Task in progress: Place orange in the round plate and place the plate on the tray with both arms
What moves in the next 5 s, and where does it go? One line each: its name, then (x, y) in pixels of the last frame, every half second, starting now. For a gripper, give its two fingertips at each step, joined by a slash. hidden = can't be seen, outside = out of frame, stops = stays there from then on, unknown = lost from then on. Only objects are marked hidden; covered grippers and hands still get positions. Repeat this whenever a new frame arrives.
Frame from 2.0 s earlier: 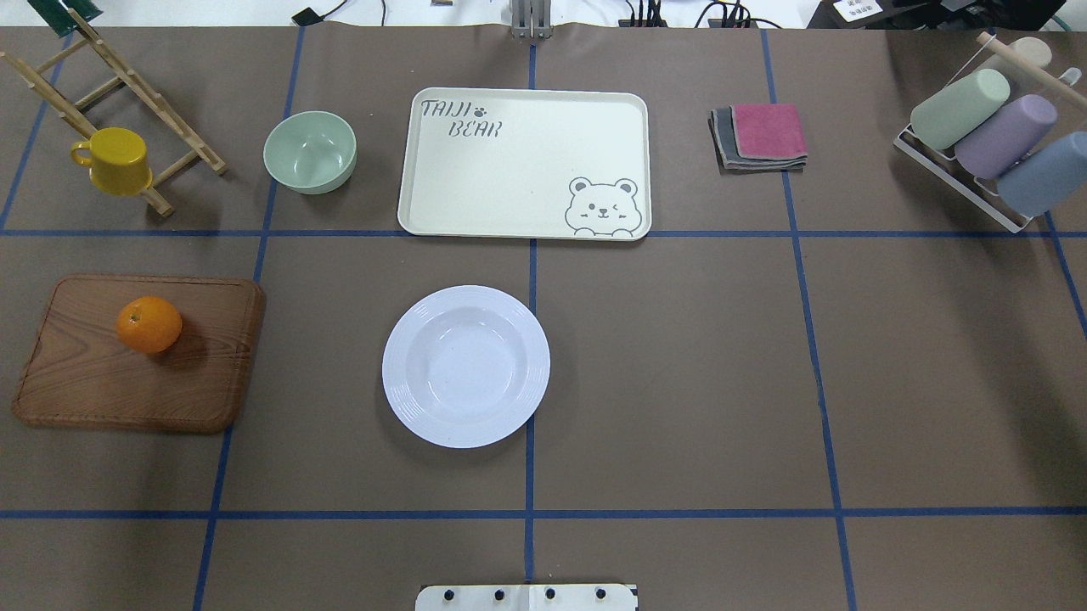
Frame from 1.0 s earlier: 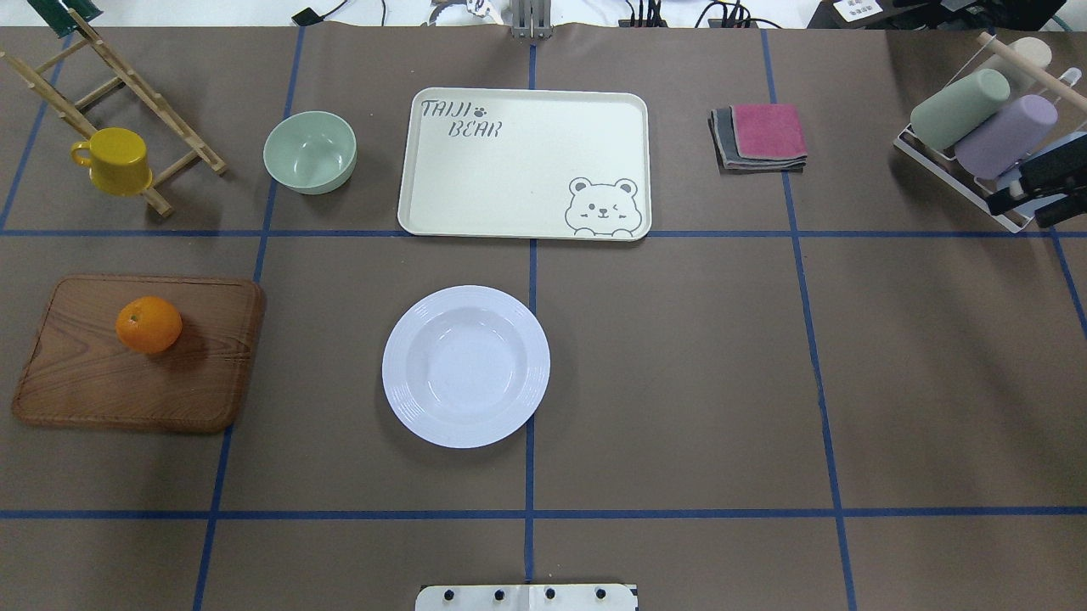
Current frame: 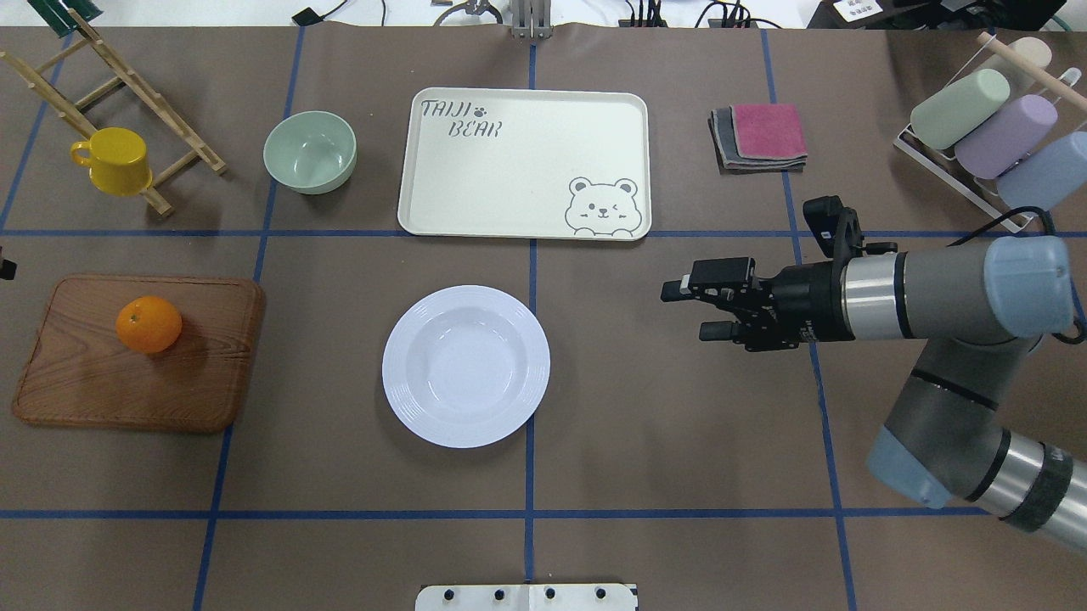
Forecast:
orange: (149, 324) (149, 324) (149, 324) (150, 324) (158, 324) (195, 304) (293, 297) (382, 326) (428, 365) (436, 367) (445, 368)
robot's left gripper: outside/(4, 272) (60, 293)/(126, 290) (94, 305)/(158, 301) (108, 321)/(171, 317) (120, 325)/(180, 320) (162, 308)/(212, 303) (273, 290)/(325, 279) (367, 329)/(419, 315) (401, 363)/(452, 350) (399, 364)/(455, 350) (394, 356)/(454, 342)
robot's right gripper: (664, 292)/(700, 329) (618, 320)/(653, 356) (597, 332)/(633, 367) (596, 336)/(632, 370) (594, 337)/(629, 372) (578, 325)/(613, 360) (540, 292)/(575, 328) (542, 296)/(579, 329) (531, 327)/(569, 357) (516, 357)/(556, 385) (502, 367)/(540, 393)

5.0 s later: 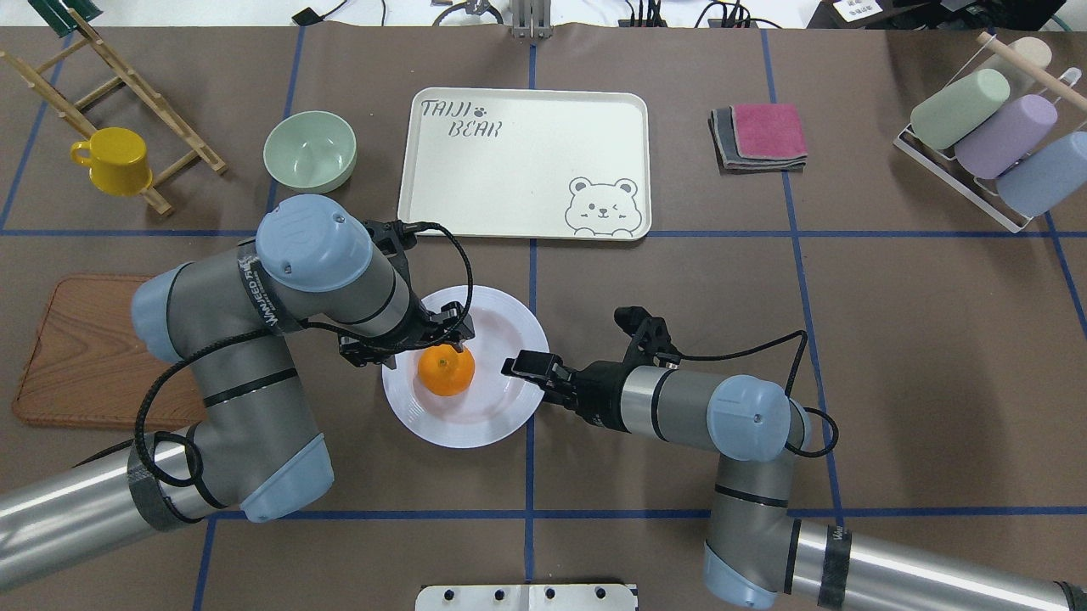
orange: (445, 368) (435, 354) (437, 287) (439, 221) (448, 170) (474, 158) (501, 146) (515, 141) (513, 146) stops
white round plate: (465, 367) (456, 353) (459, 291) (462, 229) (470, 182) (493, 170) (517, 159) (530, 154) stops
robot's left gripper: (394, 356)/(454, 342) (368, 321)/(430, 307) (288, 270)/(352, 258) (219, 234)/(285, 226) (180, 226)/(245, 224) (160, 225)/(225, 226) (157, 226)/(223, 227) (157, 226)/(222, 227) (153, 223)/(219, 224) (85, 223)/(154, 234) outside
robot's right gripper: (502, 367)/(540, 393) (496, 369)/(512, 380) (495, 361)/(498, 363) (494, 284)/(495, 286) (521, 196)/(521, 198) (533, 175)/(534, 178) (543, 180)/(544, 182) (552, 189)/(555, 195) (544, 184)/(589, 219) (661, 152)/(722, 174) (881, 132)/(952, 115)

